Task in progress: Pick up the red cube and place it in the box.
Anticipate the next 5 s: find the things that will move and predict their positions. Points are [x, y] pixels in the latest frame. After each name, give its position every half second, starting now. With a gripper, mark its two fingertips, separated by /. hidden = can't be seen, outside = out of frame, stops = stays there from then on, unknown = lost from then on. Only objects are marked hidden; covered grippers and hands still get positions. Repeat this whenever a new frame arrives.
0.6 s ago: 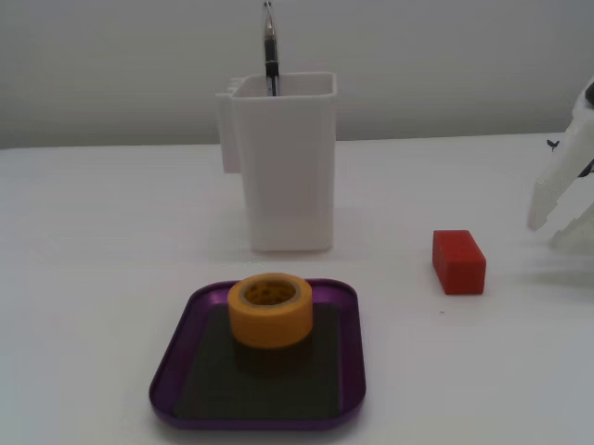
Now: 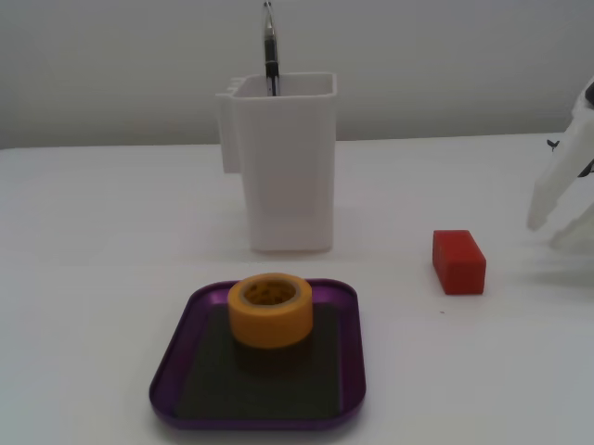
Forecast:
red block: [459, 262] [459, 262] [459, 262] [459, 262] [459, 262] [459, 262] [459, 262] [459, 262] [459, 262] [485, 259] [505, 92]
white robot gripper: [533, 228]/[550, 245] [533, 228]/[550, 245] [533, 228]/[550, 245] [533, 228]/[549, 245] [513, 210]/[531, 230] [508, 200]/[526, 220] [436, 190]/[516, 224] [415, 238]/[511, 263] [407, 252]/[492, 273] [456, 274]/[510, 271] [457, 100]/[531, 137]

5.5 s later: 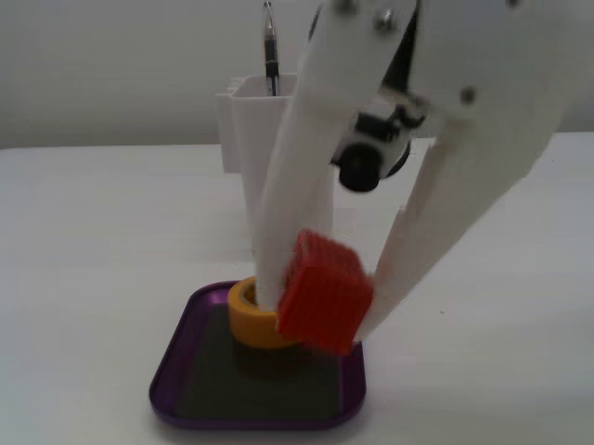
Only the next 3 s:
red block: [324, 293] [260, 340] [259, 340] [241, 363] [237, 369] stops
white robot gripper: [266, 307]/[356, 339] [218, 350]/[284, 375] [217, 350]/[282, 375] [202, 349]/[281, 374] [225, 306]/[337, 331] [268, 165]/[407, 194] outside

